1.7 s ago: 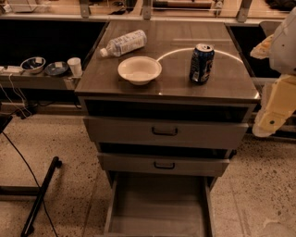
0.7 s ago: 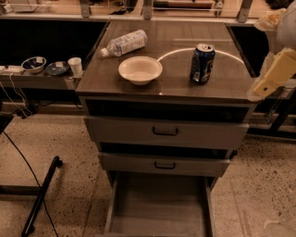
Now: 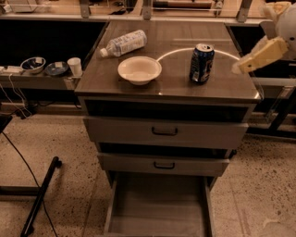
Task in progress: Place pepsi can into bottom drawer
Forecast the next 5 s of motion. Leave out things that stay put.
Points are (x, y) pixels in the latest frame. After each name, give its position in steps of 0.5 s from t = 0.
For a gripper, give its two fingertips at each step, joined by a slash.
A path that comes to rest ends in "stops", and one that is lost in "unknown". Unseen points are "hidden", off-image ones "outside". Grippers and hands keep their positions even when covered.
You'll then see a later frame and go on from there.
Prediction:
blue pepsi can: (202, 64) (202, 64) (202, 64) (202, 64) (202, 63) (204, 62) (216, 60) (224, 62) (218, 76) (211, 101) (207, 118)
robot gripper: (235, 69)/(262, 10) (220, 65)/(249, 17) (205, 61)/(237, 24) (193, 58)/(222, 32) (191, 57)/(212, 41) (195, 57)/(210, 45) (208, 57)/(223, 40) (217, 62)/(229, 41) (212, 77)/(221, 57) (205, 104)/(210, 83) (201, 121)/(204, 100)

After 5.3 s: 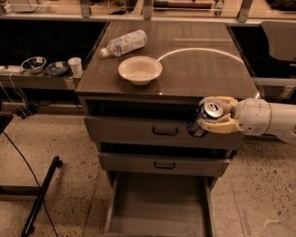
blue pepsi can: (205, 119) (194, 150) (180, 177) (176, 184) (167, 198) (162, 203) (158, 201) (146, 197) (138, 196) (135, 197) (135, 199)
robot gripper: (199, 123)/(202, 102) (187, 155)/(190, 135) (173, 183)/(175, 164) (169, 189)/(171, 171) (161, 202)/(163, 187) (156, 207)/(158, 192) (152, 206)/(154, 191) (139, 202)/(142, 188) (132, 200)/(134, 187) (129, 201)/(131, 187) (129, 203)/(131, 189)

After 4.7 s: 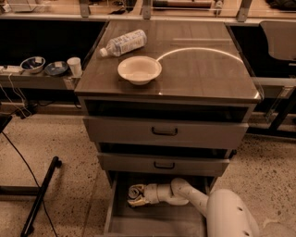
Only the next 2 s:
robot gripper: (128, 202)/(130, 188) (129, 204)/(131, 190) (130, 204)/(132, 191) (131, 206)/(134, 190) (131, 212)/(136, 185)

